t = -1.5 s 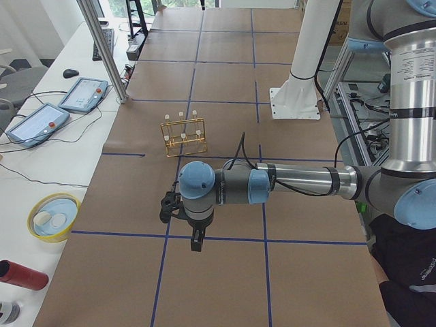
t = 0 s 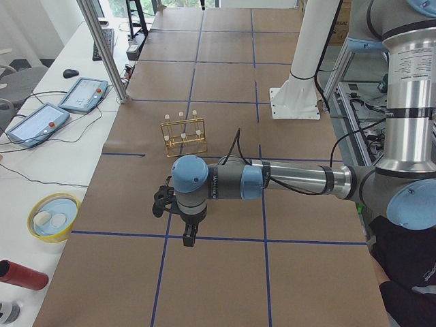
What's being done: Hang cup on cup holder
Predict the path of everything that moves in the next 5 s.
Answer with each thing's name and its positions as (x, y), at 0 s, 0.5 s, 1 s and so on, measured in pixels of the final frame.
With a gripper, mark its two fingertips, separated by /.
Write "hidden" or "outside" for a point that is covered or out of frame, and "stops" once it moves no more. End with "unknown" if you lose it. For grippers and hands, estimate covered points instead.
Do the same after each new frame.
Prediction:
robot's left gripper: (192, 241)/(198, 215) (179, 231)/(187, 206) (166, 206)/(174, 183) (162, 171)/(169, 152) (166, 159)/(171, 142) (186, 167)/(188, 150) (199, 177)/(199, 160) (203, 186)/(202, 169) (202, 193)/(200, 176) (200, 195)/(199, 179) (194, 195)/(193, 179)

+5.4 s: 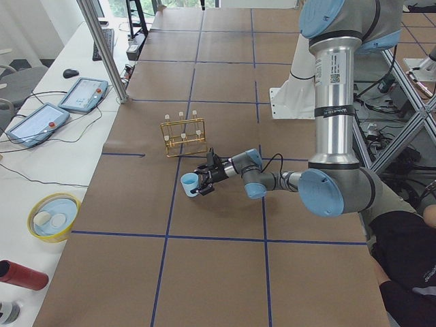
light blue cup: (190, 185) (191, 186) (191, 186) (190, 185) (190, 184) (187, 175) (186, 161) (184, 146) (180, 135) (182, 131) (185, 127)
robot's left gripper: (191, 192)/(190, 177) (190, 198)/(190, 182) (190, 199)/(189, 183) (190, 199)/(189, 184) (188, 196)/(188, 183) (186, 187)/(186, 176) (182, 169)/(184, 159) (180, 154)/(183, 148) (174, 138)/(179, 142) (171, 130)/(174, 142) (173, 123)/(176, 138)

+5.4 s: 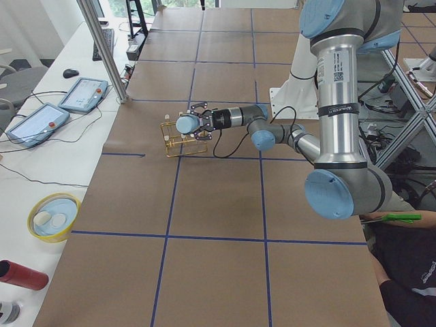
light blue cup: (187, 124) (191, 125) (195, 126) (197, 127) (197, 129) (198, 130) (198, 131) (198, 133) (198, 135) (198, 138) (198, 139)
robot's left gripper: (180, 117)/(182, 134) (188, 119)/(189, 135) (191, 120)/(192, 135) (192, 121)/(192, 135) (192, 123)/(193, 137) (192, 124)/(192, 138) (193, 126)/(193, 140) (193, 126)/(194, 140) (195, 123)/(195, 141) (195, 121)/(195, 140) (196, 118)/(196, 138)

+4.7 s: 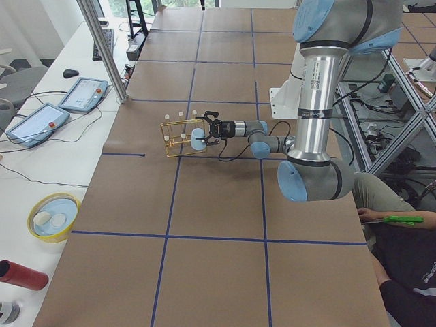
robot's left gripper: (195, 119)/(195, 139) (197, 117)/(197, 138) (197, 128)/(199, 143) (200, 145)/(205, 147) (205, 152)/(210, 143) (205, 149)/(215, 137) (197, 163)/(212, 151) (179, 194)/(196, 180) (151, 224)/(170, 205) (159, 241)/(175, 217) (181, 245)/(190, 218)

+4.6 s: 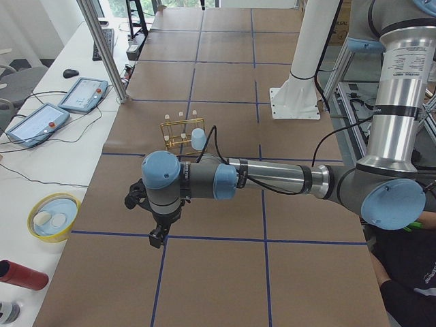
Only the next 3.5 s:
robot's left gripper: (163, 243)/(177, 218) (182, 244)/(191, 217) (189, 244)/(196, 217) (195, 251)/(201, 224) (198, 253)/(202, 228) (196, 249)/(201, 224) stops

